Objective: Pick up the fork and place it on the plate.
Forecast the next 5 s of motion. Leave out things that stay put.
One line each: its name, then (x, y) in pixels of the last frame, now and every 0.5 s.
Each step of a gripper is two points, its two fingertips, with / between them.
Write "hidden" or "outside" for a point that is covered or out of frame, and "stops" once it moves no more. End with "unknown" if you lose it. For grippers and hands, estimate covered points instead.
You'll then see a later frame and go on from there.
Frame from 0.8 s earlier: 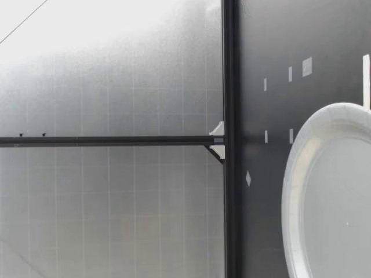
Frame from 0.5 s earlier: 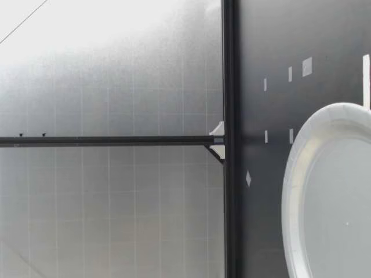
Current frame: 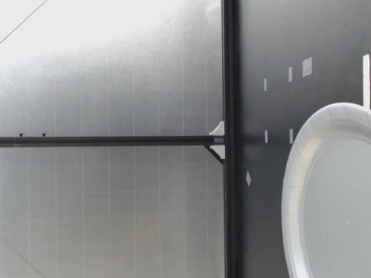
white plastic fork: hidden hidden hidden hidden hidden hidden (95, 37) (32, 123) (15, 207) (23, 230) (31, 253)
robot's left gripper: outside outside outside outside outside outside outside outside (70, 266)/outside (87, 240)/(68, 261) (81, 247)/(61, 273)
robot's right gripper: outside outside outside outside outside outside (45, 71)/(47, 71) outside outside outside outside

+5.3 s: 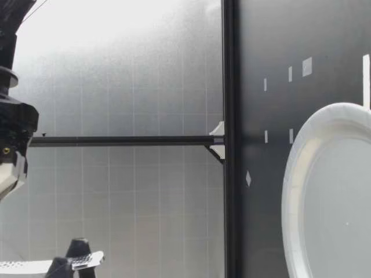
white plastic fork: (36, 267) hidden hidden hidden (253, 275) (312, 272) (329, 276) (331, 275) (333, 275) (334, 276) (336, 276)
robot's left gripper: (82, 248)/(63, 273) (74, 270)/(71, 275) (70, 272)/(67, 277) outside outside outside outside outside outside outside outside
robot's right gripper: outside outside outside (1, 179)/(32, 177) (39, 146)/(68, 148) (34, 139)/(66, 144) (30, 139)/(64, 145) (23, 139)/(62, 146) (23, 139)/(61, 146) (20, 140)/(60, 146) (11, 124)/(50, 138)

